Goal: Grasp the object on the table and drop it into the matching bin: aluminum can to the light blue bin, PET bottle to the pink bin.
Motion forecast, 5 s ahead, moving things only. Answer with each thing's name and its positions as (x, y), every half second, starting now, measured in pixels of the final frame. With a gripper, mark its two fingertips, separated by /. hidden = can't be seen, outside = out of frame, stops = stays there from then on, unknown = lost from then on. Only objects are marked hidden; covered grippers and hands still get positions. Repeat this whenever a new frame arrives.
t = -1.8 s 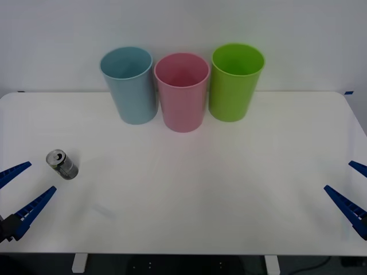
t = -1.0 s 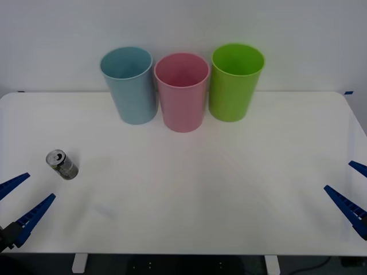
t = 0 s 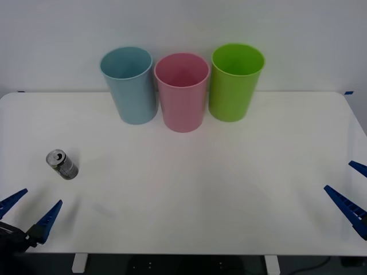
aluminum can: (62, 164) (62, 164) (62, 164) (62, 164) (62, 164) (62, 164) (62, 164) (59, 157) (56, 149) (53, 137) (51, 111)
robot's left gripper: (58, 201)/(26, 191) (63, 197)/(31, 193) (65, 188)/(34, 186) (70, 177)/(39, 176) (77, 165)/(48, 164) (83, 159)/(54, 158) (80, 159)/(58, 158) (69, 158)/(67, 158) (64, 150)/(63, 150) (60, 133)/(58, 133) (54, 105)/(53, 105)

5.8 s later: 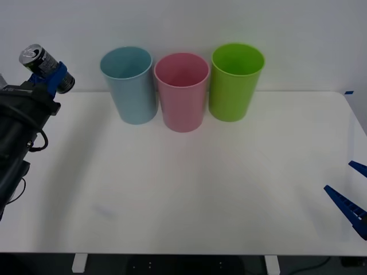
aluminum can: (47, 69) (74, 51) (99, 36) (114, 31) (120, 28) hidden hidden hidden hidden hidden hidden
robot's left gripper: (56, 62)/(54, 62) (83, 42)/(81, 42) (107, 31)/(105, 31) (122, 28)/(120, 28) (126, 25)/(124, 25) (128, 26)/(123, 24) (141, 30)/(112, 21) (140, 32)/(111, 25) (121, 43)/(94, 37) (85, 69)/(60, 61) (41, 108)/(18, 96)

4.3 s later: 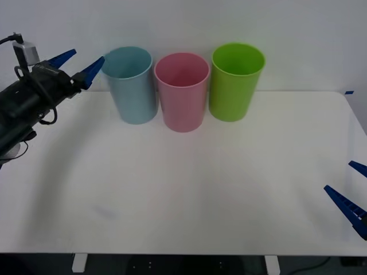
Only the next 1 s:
robot's left gripper: (99, 59)/(73, 52) (55, 95)/(31, 85) (15, 133)/outside

